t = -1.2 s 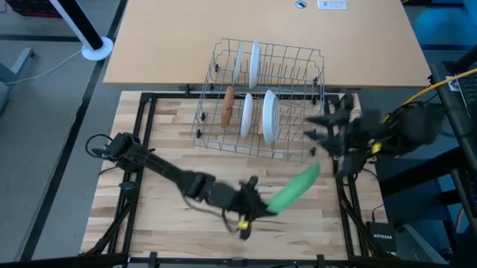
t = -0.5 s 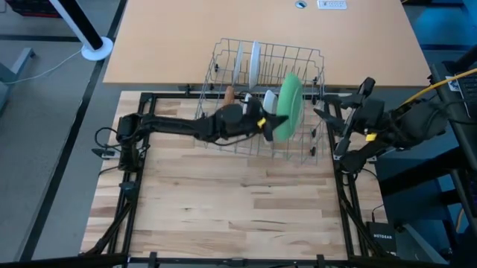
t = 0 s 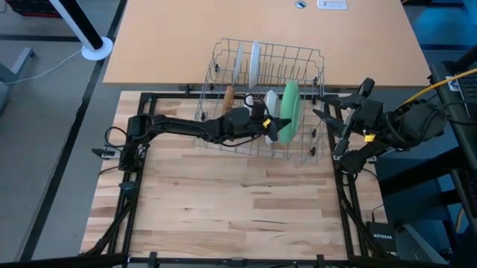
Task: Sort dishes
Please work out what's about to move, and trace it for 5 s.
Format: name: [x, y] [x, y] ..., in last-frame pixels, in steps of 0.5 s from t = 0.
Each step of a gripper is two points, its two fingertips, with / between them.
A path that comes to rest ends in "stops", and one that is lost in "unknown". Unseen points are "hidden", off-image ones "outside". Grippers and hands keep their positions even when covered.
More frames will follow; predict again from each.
green plate: [289, 111] [287, 121] [286, 122] [285, 121] [285, 119] [285, 119] [283, 112] [281, 109] [280, 109] [279, 110] [279, 114]
robot's left gripper: [291, 121]/[291, 121] [289, 122]/[290, 123] [287, 116]/[290, 119] [283, 95]/[285, 96] [285, 101]/[288, 104] [284, 107]/[287, 115] [279, 108]/[281, 118] [275, 112]/[276, 122] [272, 121]/[272, 131] [266, 110]/[267, 121] [261, 109]/[262, 120]
robot's right gripper: [313, 109]/[319, 98] [313, 110]/[318, 99] [312, 112]/[317, 101] [312, 112]/[317, 101] [312, 112]/[317, 101] [312, 113]/[317, 101] [312, 113]/[317, 102] [312, 120]/[316, 109] stops

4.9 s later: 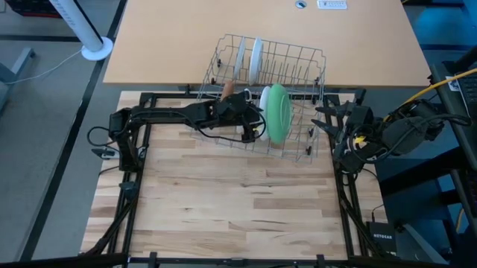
robot's left gripper: [264, 111]/[265, 121] [219, 107]/[221, 118] [186, 129]/[187, 139] [186, 141]/[187, 151] stops
robot's right gripper: [312, 120]/[316, 109] [323, 119]/[326, 109] [306, 139]/[310, 131] [299, 150]/[304, 144] [296, 183]/[296, 175] [317, 169]/[314, 161] [315, 163]/[313, 155] [305, 174]/[303, 166] stops

